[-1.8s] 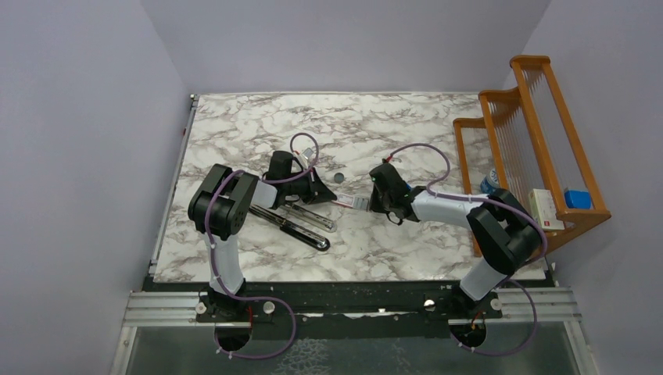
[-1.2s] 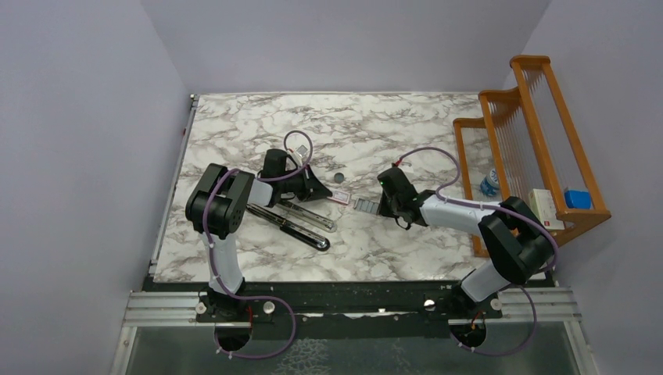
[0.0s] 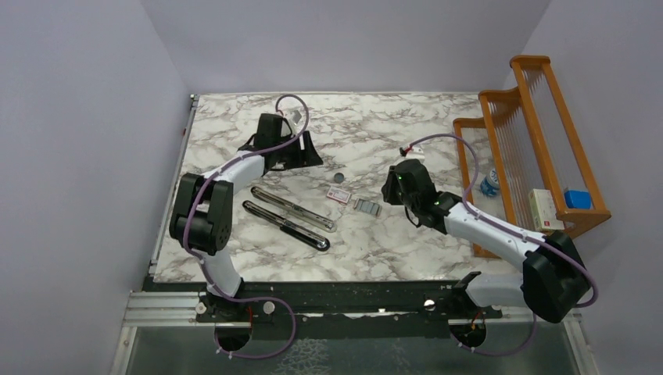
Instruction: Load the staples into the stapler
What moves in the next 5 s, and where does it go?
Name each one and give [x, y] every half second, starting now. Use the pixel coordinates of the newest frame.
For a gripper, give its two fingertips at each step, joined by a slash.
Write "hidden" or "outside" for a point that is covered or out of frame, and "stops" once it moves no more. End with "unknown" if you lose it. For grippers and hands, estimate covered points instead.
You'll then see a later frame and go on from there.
silver staple strip: [372, 208] [372, 208] [372, 208] [372, 208] hidden hidden hidden hidden hidden [368, 194] [368, 193]
robot's left gripper: [307, 164]/[322, 162] [265, 127]/[289, 128] [242, 127]/[272, 123] [244, 129]/[273, 124] [247, 131]/[276, 126] [249, 132]/[278, 128] stops
robot's right gripper: [384, 188]/[390, 188] [392, 182]/[405, 182] [383, 200]/[398, 199] [376, 216]/[390, 215] [373, 216]/[384, 214] [367, 208]/[376, 205] [368, 205]/[377, 201] [372, 202]/[382, 198] [373, 197]/[383, 194] [360, 179]/[366, 178] [364, 187]/[370, 186]

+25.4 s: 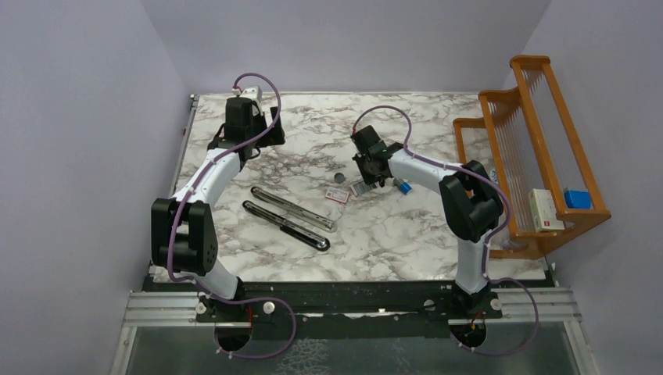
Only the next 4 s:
silver staple strip: [367, 185] [367, 185] [368, 185] [373, 205] [370, 226] stops
robot's left gripper: [255, 136]/[283, 133] [255, 136]/[283, 133] [255, 136]/[283, 133] [258, 137]/[285, 133] [277, 149]/[303, 148] [317, 189]/[342, 189] [332, 201]/[357, 201] stops
robot's right gripper: [370, 180]/[372, 179] [371, 177]/[371, 177] [368, 175]/[368, 175] [375, 204]/[376, 204] [370, 224]/[370, 224] stops

